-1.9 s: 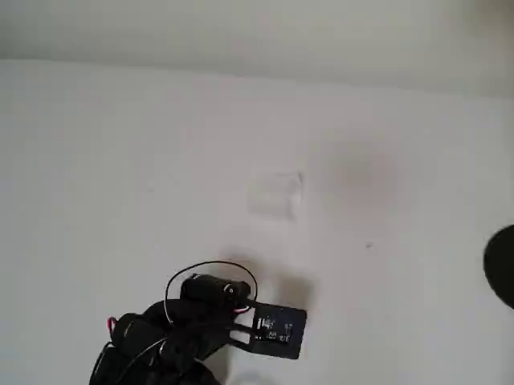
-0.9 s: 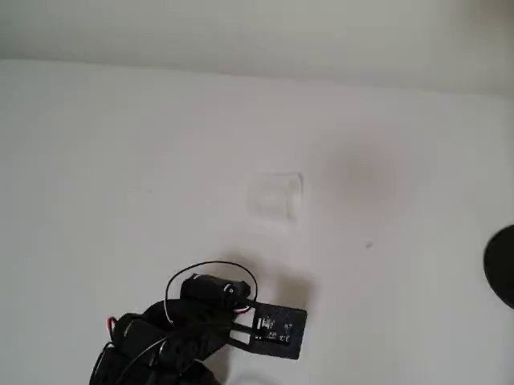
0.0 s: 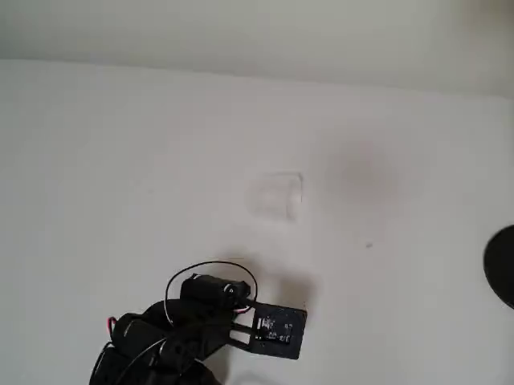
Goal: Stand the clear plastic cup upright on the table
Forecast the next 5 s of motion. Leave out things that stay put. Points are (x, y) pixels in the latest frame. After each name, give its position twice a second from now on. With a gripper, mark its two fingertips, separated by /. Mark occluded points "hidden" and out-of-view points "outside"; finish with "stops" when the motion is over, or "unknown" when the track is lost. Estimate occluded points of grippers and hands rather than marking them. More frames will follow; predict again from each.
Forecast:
clear plastic cup: (276, 197) (276, 197) (276, 197) (283, 196) (292, 179) (293, 164) (287, 182) (282, 201) (281, 206) stops
black robot gripper: (245, 300)/(247, 289) (243, 287)/(243, 274) (249, 244)/(251, 190) (266, 225)/(270, 164) (283, 208)/(284, 156) (289, 189)/(273, 146) (298, 199)/(260, 175) (307, 208)/(246, 204) (315, 211)/(233, 213) (311, 198)/(214, 169) (280, 246)/(255, 207)

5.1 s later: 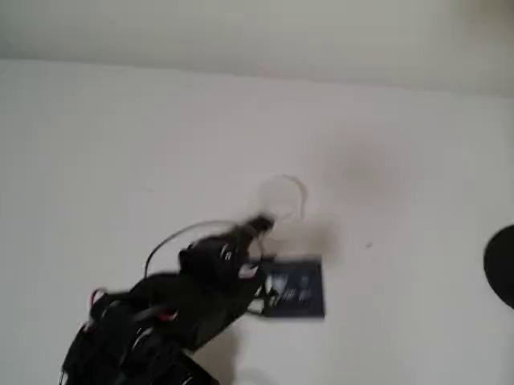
black robot gripper: (273, 258)/(267, 220) (259, 276)/(254, 249) (244, 294)/(241, 279) (239, 301)/(235, 290) stops

